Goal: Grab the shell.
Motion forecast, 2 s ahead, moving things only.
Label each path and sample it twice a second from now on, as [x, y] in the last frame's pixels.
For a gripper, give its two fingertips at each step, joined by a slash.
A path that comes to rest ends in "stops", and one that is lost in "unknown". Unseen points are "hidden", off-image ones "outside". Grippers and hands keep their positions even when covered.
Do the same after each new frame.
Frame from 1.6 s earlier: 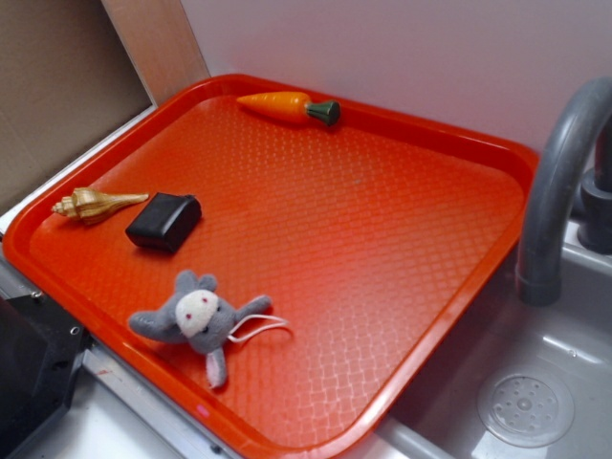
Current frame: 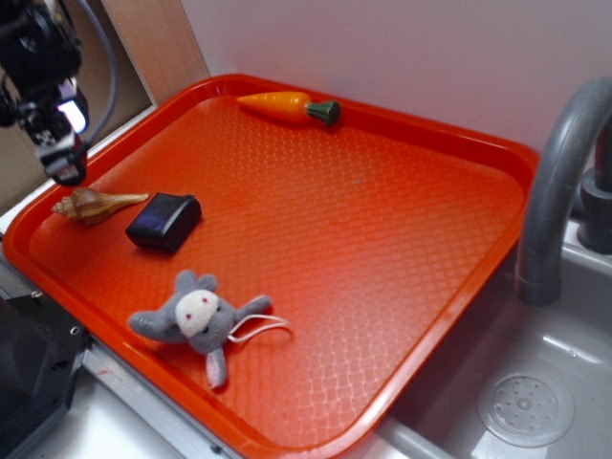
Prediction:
robot's right gripper: [79, 119]/[83, 158] [94, 165]/[95, 203] [89, 186]/[91, 224] [95, 194]/[99, 226] [79, 157]/[95, 189]

